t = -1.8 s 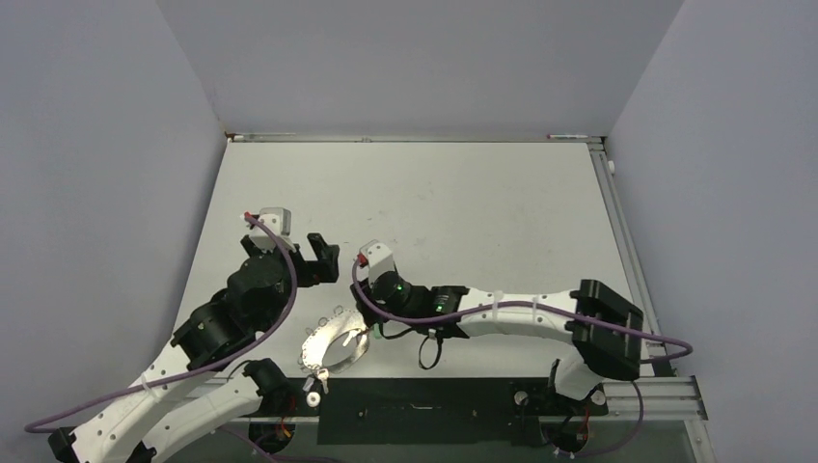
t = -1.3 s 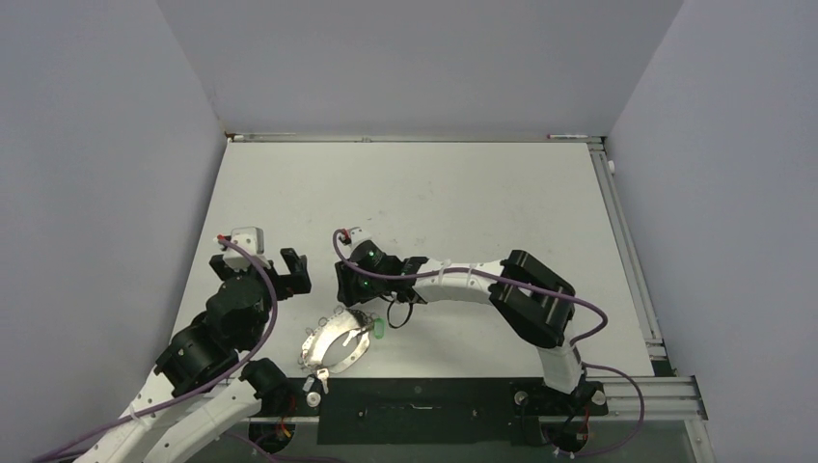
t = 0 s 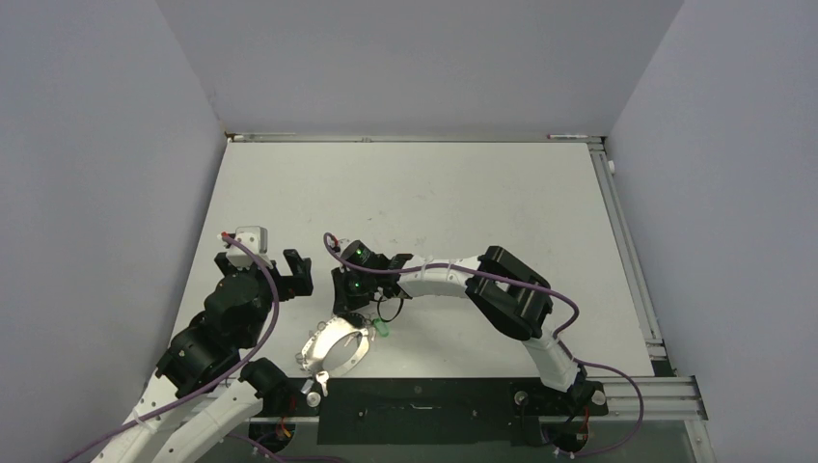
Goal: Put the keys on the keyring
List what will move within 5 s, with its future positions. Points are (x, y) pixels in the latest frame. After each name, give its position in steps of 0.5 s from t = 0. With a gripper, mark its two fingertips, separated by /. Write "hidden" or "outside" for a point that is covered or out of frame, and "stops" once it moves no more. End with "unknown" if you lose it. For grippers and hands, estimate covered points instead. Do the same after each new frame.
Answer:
large metal keyring: (336, 347) (340, 345) (343, 343) (344, 330) (371, 316) (383, 316) (390, 322) (389, 320) (388, 320) (385, 313) (382, 303)
key with black tag: (316, 381) (317, 380) (318, 379) (362, 346) (368, 349) stops
key with green tag: (376, 330) (378, 332) (379, 335) hidden (392, 276) (395, 278) (397, 281) (389, 282) (388, 280) (386, 275) (381, 267)
black-headed key: (355, 320) hidden hidden (325, 353) (361, 348) (380, 356) (388, 365) (386, 365) (392, 360) (390, 351) (386, 337)
robot's left gripper: (264, 260)/(308, 258) (266, 259)/(309, 259) (277, 258)/(317, 265) (299, 258)/(333, 279) (321, 274)/(343, 306) (347, 292)/(355, 322) (372, 289)/(375, 311) (381, 292)/(382, 307) (387, 301)/(387, 304) (383, 292)/(383, 295) (376, 283)/(377, 285)
robot's right gripper: (335, 312)/(338, 311) (344, 314)/(346, 313) (351, 308)/(353, 306) (356, 305)/(358, 303) (373, 303)/(374, 300) (388, 296)/(389, 292) (392, 302)/(393, 298) (392, 305)/(392, 300) (388, 305)/(388, 300) (385, 296)/(386, 291) (382, 303)/(390, 284)

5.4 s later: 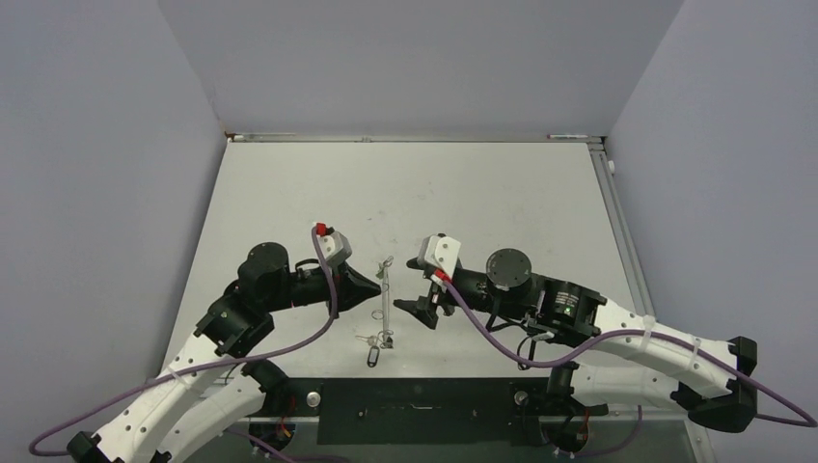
large metal keyring: (386, 303) (366, 301) (347, 279) (361, 269) (369, 259) (373, 266) (379, 277) (387, 275) (383, 276) (365, 280) (373, 291)
key with green tag: (382, 270) (367, 266) hidden hidden hidden hidden hidden (358, 284) hidden hidden hidden
black-headed key: (387, 342) (364, 338) (350, 315) (371, 305) (386, 297) (384, 304) (399, 321) (419, 315) (407, 305) (389, 300) (401, 326)
robot's left gripper: (380, 287)/(381, 290) (365, 283)/(366, 286) (342, 266)/(345, 268) (357, 245)/(359, 246) (363, 243)/(366, 244) (364, 244)/(366, 246) (359, 250)/(362, 252) (360, 259)/(363, 260) (365, 262)/(367, 263) (358, 272)/(360, 274) (359, 280)/(361, 282)
robot's right gripper: (394, 301)/(406, 264) (396, 313)/(400, 280) (384, 312)/(399, 274) (365, 302)/(394, 273) (377, 273)/(390, 263) (378, 273)/(386, 265) (381, 268)/(389, 260) (393, 263)/(403, 256) (396, 268)/(406, 261) (404, 270)/(422, 255) (390, 296)/(404, 263)

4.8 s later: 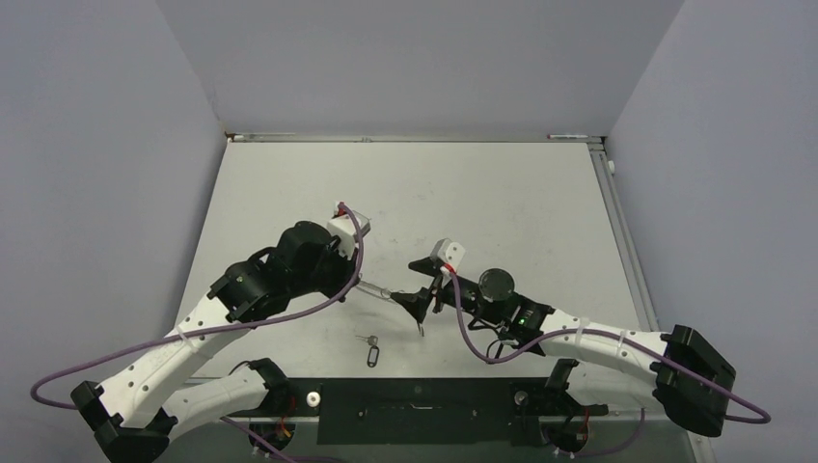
large metal keyring: (376, 290) (366, 293) (371, 294) (377, 295) (380, 293) (382, 297) (381, 297) (383, 296) (381, 289) (374, 304) (373, 308)
black-headed key: (419, 326) (362, 325) (375, 324) (388, 324) (397, 316) (401, 330) (397, 324) (397, 328) (395, 319) (390, 335) (389, 339)
robot's left gripper: (356, 278)/(358, 279) (365, 282)/(367, 283) (370, 284)/(373, 285) (373, 282)/(374, 283) (373, 281)/(375, 283) (375, 282)/(376, 284) (375, 281)/(376, 283) (369, 272)/(382, 285) (353, 274)/(366, 296) (364, 278)/(371, 294) (365, 285)/(370, 300)
robot's right gripper: (392, 293)/(409, 264) (382, 299)/(391, 262) (379, 301)/(388, 264) (370, 296)/(377, 262) (368, 285)/(370, 277) (366, 292)/(368, 273) (366, 291)/(366, 286) (366, 287)/(367, 283) (370, 280)/(371, 276) (360, 301)/(361, 297) (363, 295)/(364, 291)

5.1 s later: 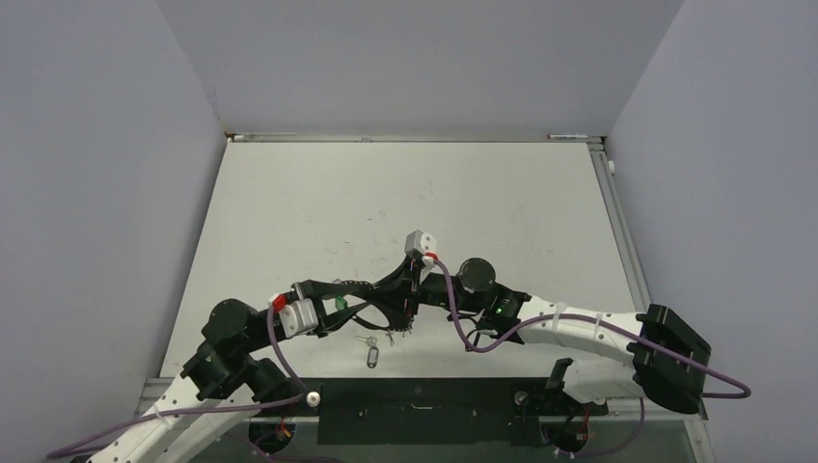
key with green tag: (340, 303) (337, 304) hidden hidden hidden hidden (358, 280) (373, 276) (353, 278) (358, 277) (366, 275)
black-headed key: (390, 338) (387, 347) (387, 348) (388, 347) (389, 352) (385, 354) (377, 355) (368, 344) (389, 342) (378, 344) (371, 344)
robot's right gripper: (363, 294)/(364, 290) (361, 299)/(362, 295) (361, 300)/(362, 297) (360, 301)/(361, 297) (359, 302)/(360, 298) (360, 316)/(366, 286) (382, 308)/(386, 283) (376, 308)/(378, 289) (370, 304)/(372, 287) stops

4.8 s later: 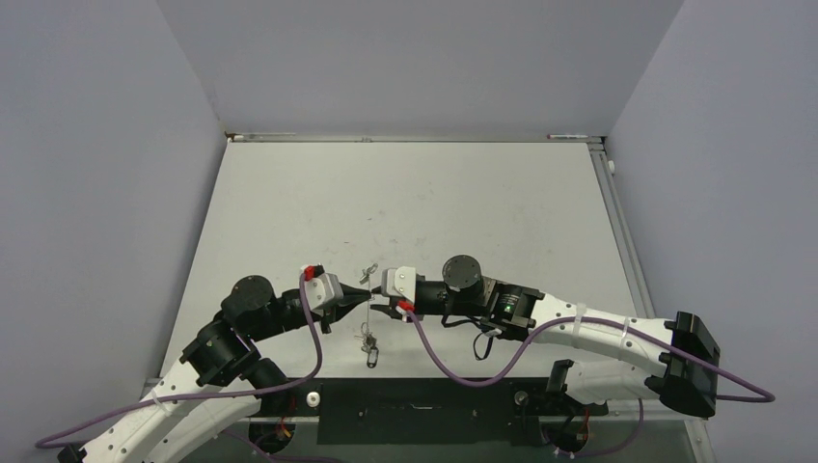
large metal keyring: (368, 307) (370, 305) (371, 303) (373, 301) (380, 313) (381, 317) (380, 316) (382, 318) (382, 314) (373, 296) (349, 274)
key with green tag: (367, 275) (366, 274) (364, 272) (363, 271) (380, 282) (389, 284) (388, 284) (385, 285) (379, 282) (364, 266) (331, 248)
black-headed key: (369, 344) (373, 343) (377, 342) (381, 340) (383, 355) (380, 353) (373, 351) (377, 358) (385, 354) (383, 335) (371, 315)
robot's left gripper: (371, 292)/(372, 295) (371, 292)/(372, 295) (371, 291)/(372, 295) (364, 283)/(372, 304) (370, 290)/(374, 304) (377, 296)/(379, 304) (379, 298)/(380, 303) (379, 298)/(381, 305) (383, 302)/(383, 305) (369, 284)/(371, 287) (341, 258)/(343, 260)
robot's right gripper: (371, 305)/(372, 291) (371, 302)/(371, 293) (372, 297)/(372, 292) (375, 294)/(375, 289) (381, 299)/(381, 295) (382, 299)/(383, 295) (383, 304)/(383, 299) (384, 305)/(384, 300) (384, 307)/(384, 299) (408, 275)/(420, 249) (393, 293)/(414, 265)

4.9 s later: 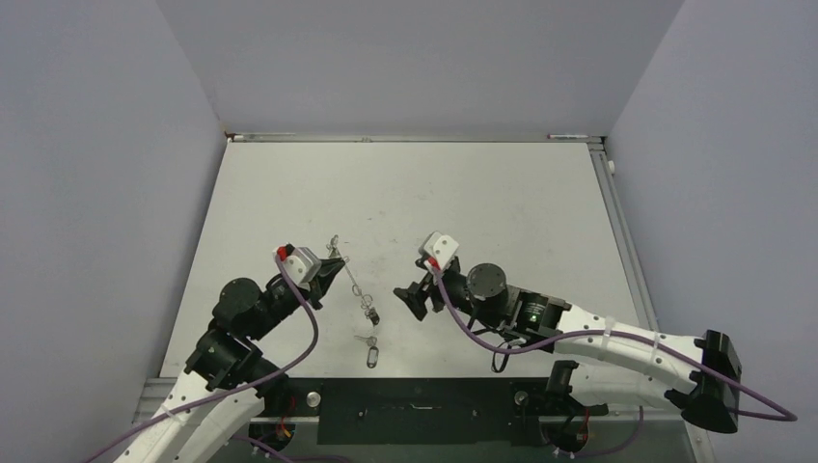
large metal keyring: (350, 275) (338, 270) (330, 268) (332, 269) (333, 271) stops
key with black tag: (371, 350) (371, 350) (371, 350) hidden hidden hidden hidden hidden hidden hidden (390, 317)
key with green tag: (332, 248) (318, 245) (310, 243) (312, 244) (315, 245) stops
black-headed key: (372, 316) (362, 306) (347, 303) (350, 305) (353, 307) stops
robot's left gripper: (342, 259)/(345, 261) (323, 252)/(326, 253) (324, 252)/(326, 253) (327, 252)/(329, 253) (327, 253)/(329, 254) (326, 254)/(329, 255) (327, 255)/(329, 256) (327, 255)/(329, 256) (327, 255)/(329, 256) (329, 256)/(331, 258) (334, 259)/(336, 261)
robot's right gripper: (395, 289)/(415, 262) (379, 327)/(403, 307) (374, 337)/(394, 327) (365, 344)/(381, 336) (366, 343)/(375, 339) (366, 346)/(373, 342) (368, 347)/(376, 343) (372, 347)/(378, 343) (373, 345)/(376, 343) (376, 330)/(379, 327) (395, 311)/(398, 308)

